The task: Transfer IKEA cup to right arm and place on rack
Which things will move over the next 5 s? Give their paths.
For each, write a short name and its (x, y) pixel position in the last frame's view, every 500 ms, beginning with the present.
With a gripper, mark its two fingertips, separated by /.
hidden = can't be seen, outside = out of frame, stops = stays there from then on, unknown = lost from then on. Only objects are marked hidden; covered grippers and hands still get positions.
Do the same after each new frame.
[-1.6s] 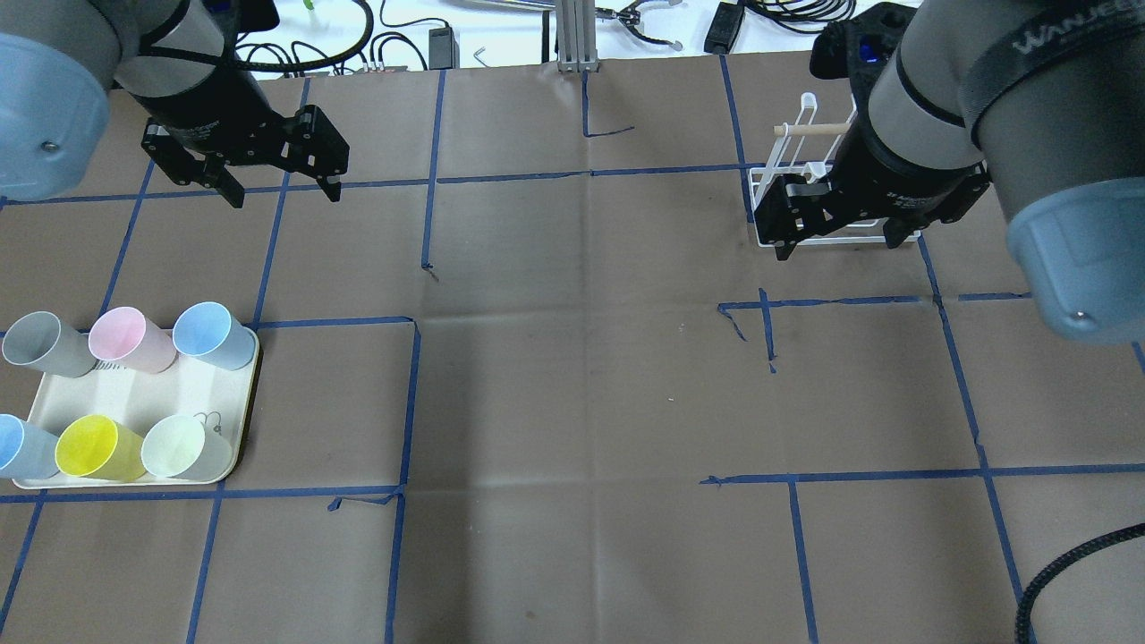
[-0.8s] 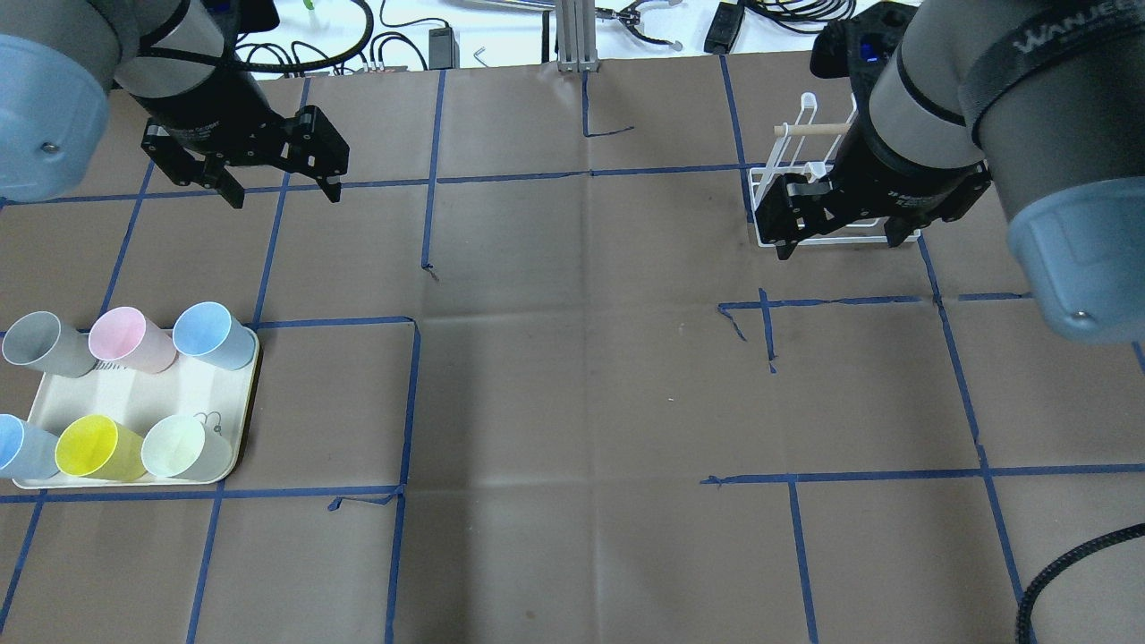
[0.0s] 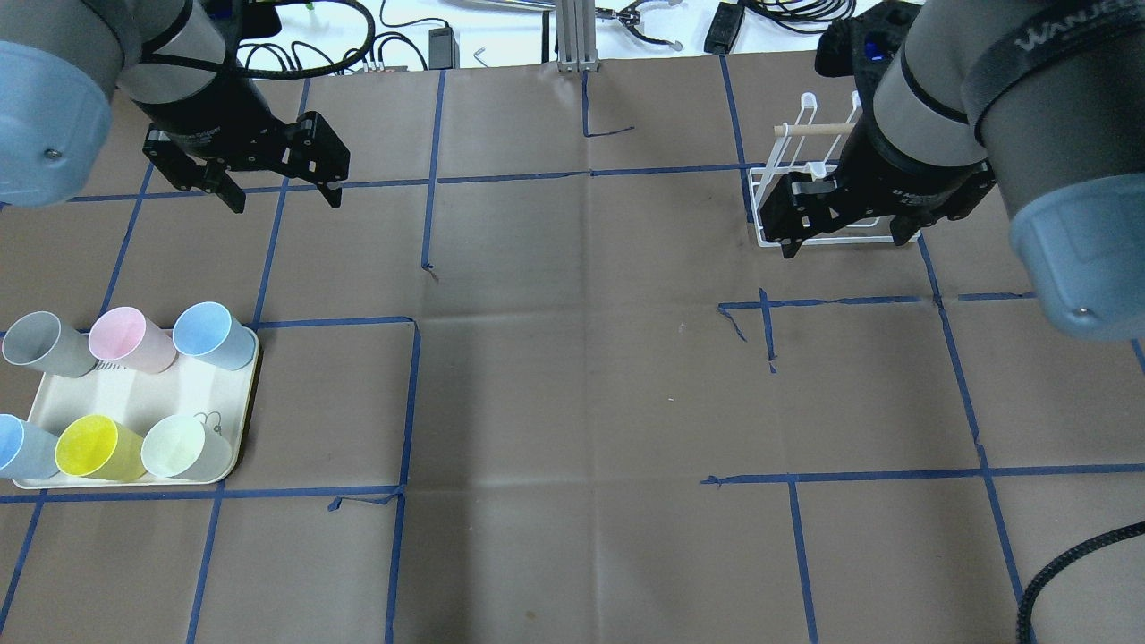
light blue cup: (215, 336) (215, 336) (215, 336) (215, 336) (215, 336) (215, 336) (215, 337) (209, 338) (178, 307) (159, 240) (224, 177)
robot's left gripper: (247, 206)/(335, 201) (239, 221)/(326, 219) (186, 254)/(268, 253) (114, 299)/(192, 294) (154, 323)/(223, 318) (186, 339)/(250, 334) (195, 344)/(255, 339) (215, 340)/(235, 338) (198, 303)/(199, 303) (159, 225)/(161, 225) (183, 160)/(185, 160)
robot's right gripper: (788, 249)/(889, 238) (789, 250)/(889, 239) (788, 249)/(888, 238) (787, 248)/(888, 238) (788, 248)/(888, 237) (787, 255)/(887, 244) (787, 256)/(886, 245) (786, 254)/(886, 243) (757, 215)/(854, 222) (696, 192)/(775, 234) (663, 178)/(719, 238)

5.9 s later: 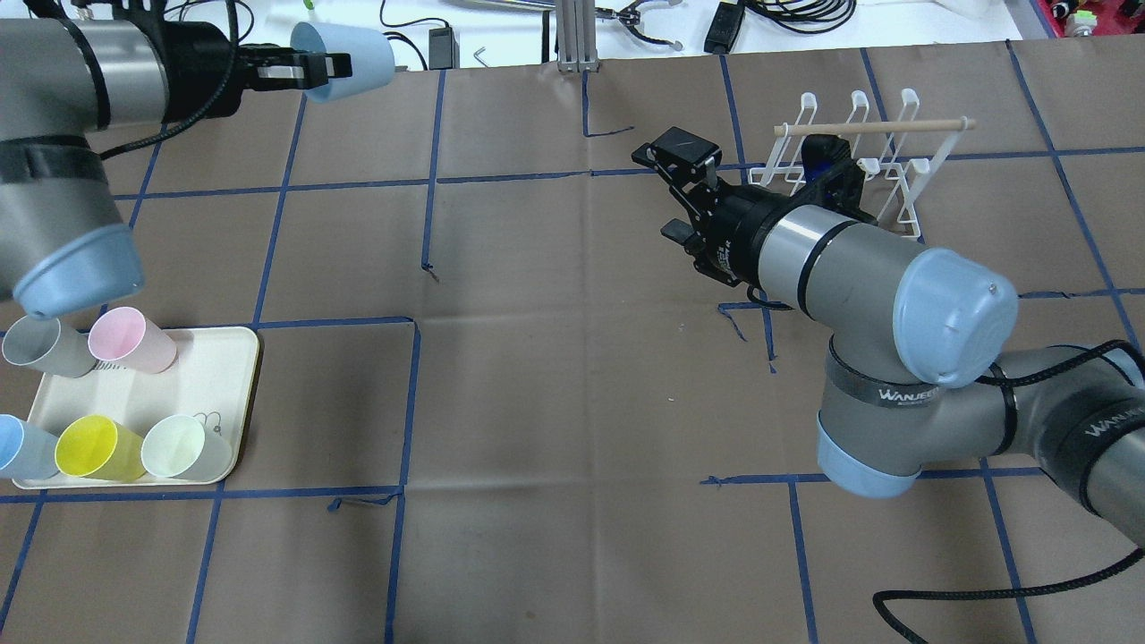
light blue cup: (343, 59) (407, 83) (470, 107) (526, 129) (545, 142) (555, 149) (555, 149) (555, 149) (559, 146) (565, 134) (645, 80)
robot's left gripper: (351, 65)/(353, 65) (450, 105)/(451, 106) (503, 140)/(504, 141) (531, 157)/(532, 158) (556, 171)/(557, 172) (559, 172)/(560, 173) (559, 172)/(560, 173) (559, 171)/(560, 172) (558, 169)/(561, 172) (538, 155)/(570, 184) (494, 137)/(538, 174)
robot's right gripper: (641, 153)/(666, 223) (636, 161)/(656, 229) (616, 173)/(632, 244) (602, 148)/(615, 222) (567, 125)/(584, 198) (560, 112)/(577, 183) (559, 109)/(576, 179) (558, 113)/(572, 172) (558, 115)/(570, 167) (561, 107)/(573, 159) (646, 28)/(667, 74)

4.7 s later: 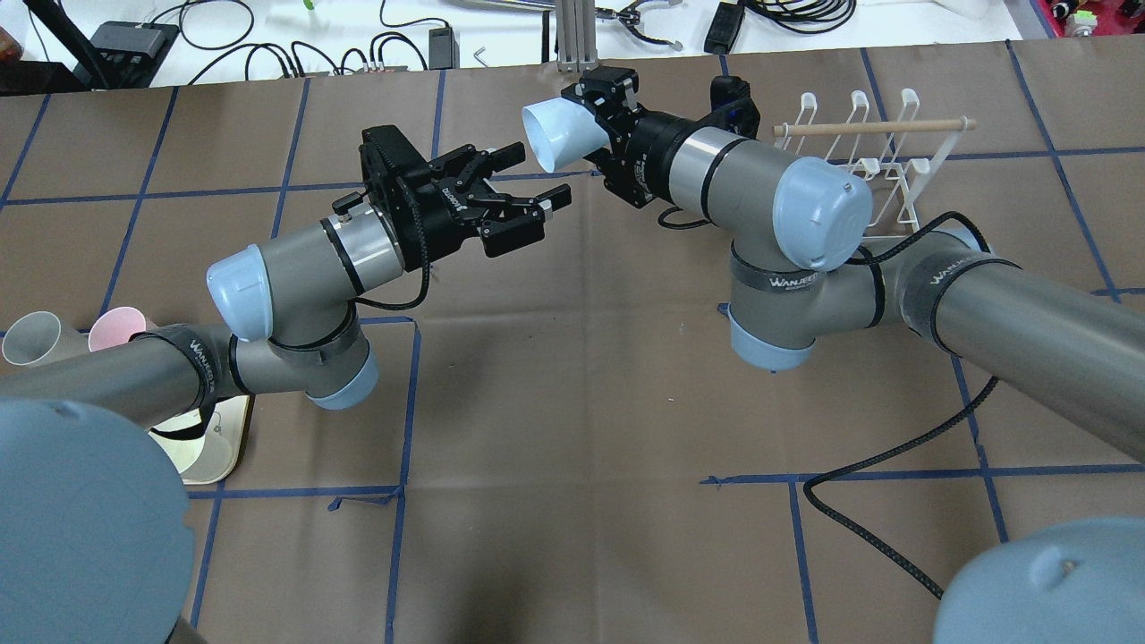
light blue cup: (567, 131) (681, 56) (776, 9) (810, 17) (813, 47) (813, 79) (811, 103) (806, 111) (802, 120) stops
robot's left gripper: (531, 152)/(569, 186) (457, 124)/(502, 158) (372, 98)/(423, 115) (329, 73)/(390, 68) (310, 104)/(385, 96) (287, 207)/(370, 199) (195, 267)/(281, 259) (106, 362)/(189, 352) (126, 419)/(206, 410) (165, 430)/(238, 430) (173, 441)/(242, 443)
robot's right gripper: (571, 93)/(584, 145) (679, 11)/(709, 47) outside outside (794, 38)/(842, 32) (792, 76)/(839, 71) (787, 81)/(851, 76) (796, 41)/(865, 35) (752, 24)/(821, 35) (719, 99)/(766, 145) (729, 123)/(763, 185)

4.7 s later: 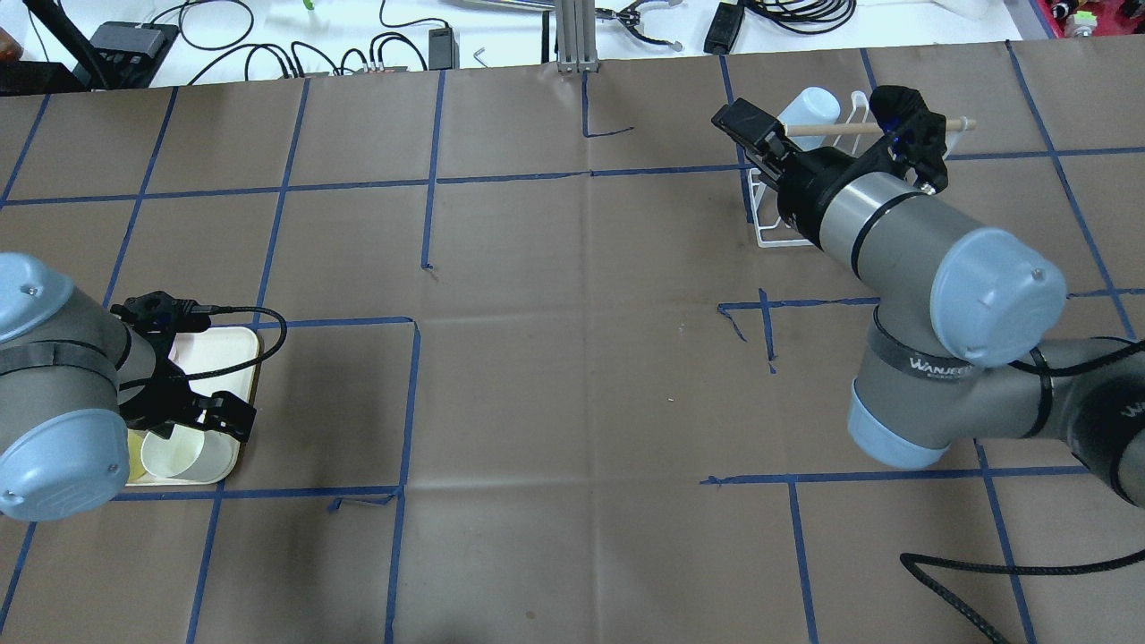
white cup: (186, 449) (186, 449) (183, 448) (164, 435) (141, 363) (144, 234) (200, 118) (303, 65) (409, 84) (477, 100) (514, 105)
robot's left gripper: (174, 432)/(245, 434) (165, 450)/(234, 452) (168, 461)/(226, 461) (195, 450)/(198, 450) (168, 365)/(170, 365) (145, 229)/(147, 229) (209, 107)/(210, 107) (310, 64)/(312, 64) (421, 108)/(423, 109) (506, 128)/(507, 129) (527, 129)/(528, 130)
robot's right gripper: (722, 115)/(764, 169) (730, 123)/(762, 186) (728, 124)/(760, 187) (716, 124)/(748, 187) (719, 122)/(751, 185) (720, 122)/(753, 185) (722, 121)/(754, 185) (722, 120)/(754, 184) (722, 120)/(754, 184) (723, 116)/(746, 186) (730, 110)/(739, 190)

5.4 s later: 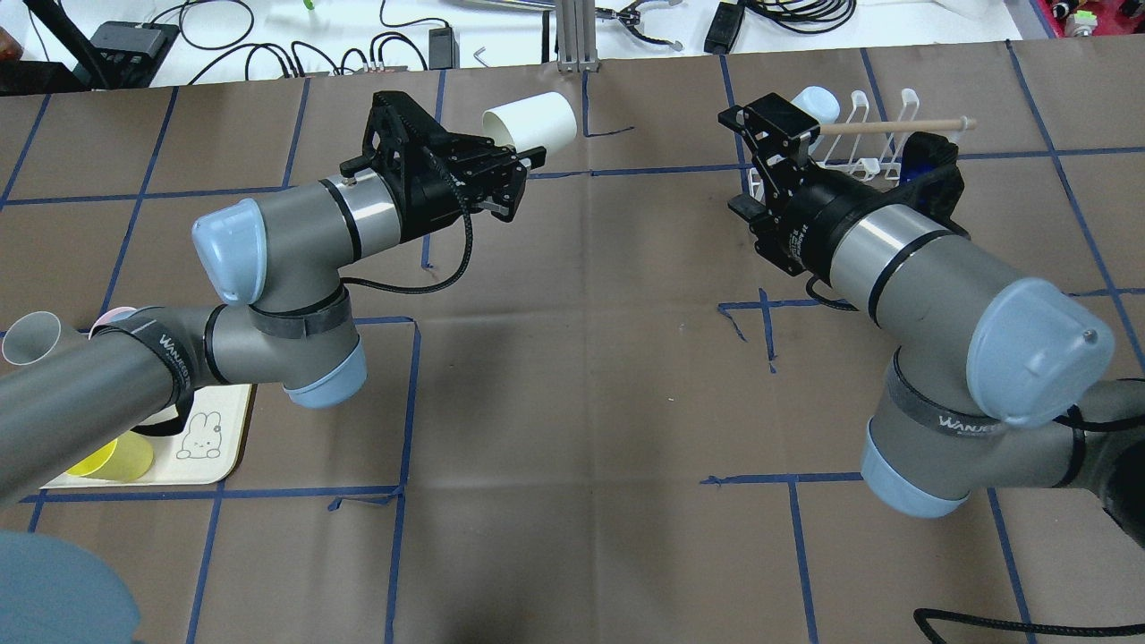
white cup: (531, 125) (536, 140) (537, 143) (537, 143) (537, 143) (537, 143) (537, 144) (538, 150) (538, 151) (537, 152) (584, 121)
robot's left gripper: (542, 151)/(543, 152) (548, 167)/(549, 168) (548, 168)/(549, 169) (548, 168)/(549, 169) (548, 168)/(549, 169) (548, 168)/(549, 169) (548, 167)/(549, 168) (548, 166)/(550, 168) (547, 165)/(549, 167) (524, 150)/(562, 180) (484, 148)/(535, 187)
robot's right gripper: (726, 116)/(733, 196) (661, 131)/(673, 208) (605, 131)/(623, 203) (577, 126)/(598, 196) (561, 117)/(581, 187) (547, 110)/(568, 180) (535, 114)/(557, 182) (532, 119)/(552, 181) (531, 124)/(548, 176) (531, 124)/(547, 174) (536, 106)/(553, 158)

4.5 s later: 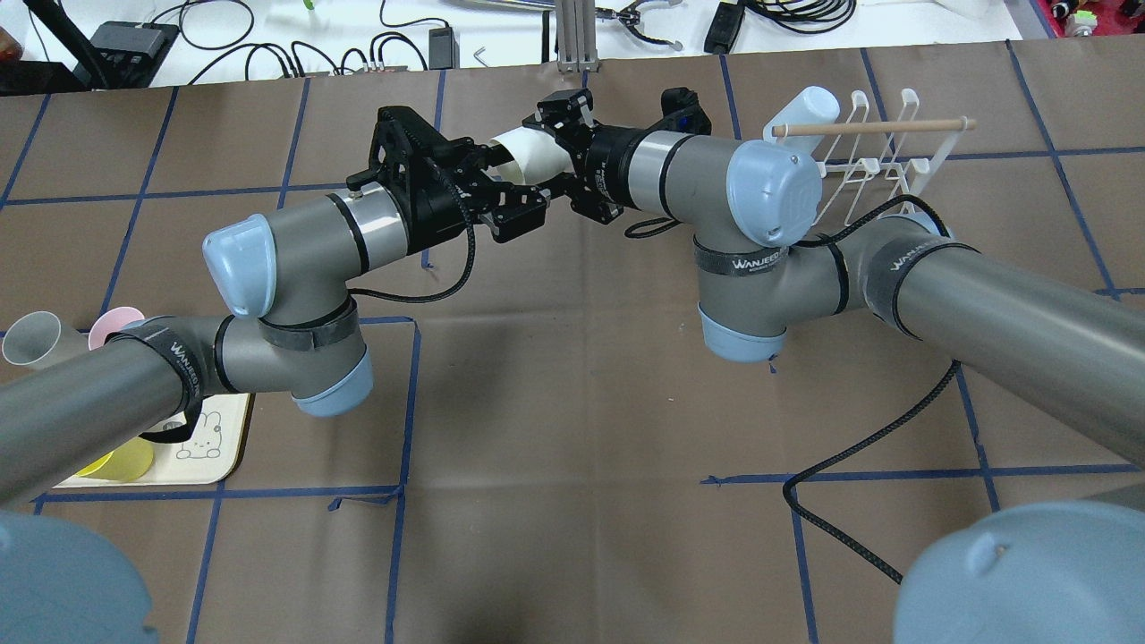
white cup: (537, 152) (585, 120) (634, 87) (719, 53) (845, 20) (904, 25) (919, 41) (924, 59) (906, 96) (891, 122) (891, 122)
robot's left gripper: (523, 149)/(562, 181) (482, 148)/(533, 187) (431, 148)/(486, 180) (352, 113)/(416, 125) (292, 107)/(367, 99) (283, 167)/(366, 160) (267, 188)/(353, 184) (272, 191)/(357, 187) (282, 219)/(365, 214) stops
robot's right gripper: (531, 123)/(547, 174) (537, 105)/(554, 157) (610, 62)/(633, 106) (706, 10)/(748, 22) outside (886, 10)/outside (889, 43)/(933, 27) (904, 61)/(947, 47) (892, 82)/(934, 69) (890, 69)/(948, 50) (884, 36)/(945, 18)

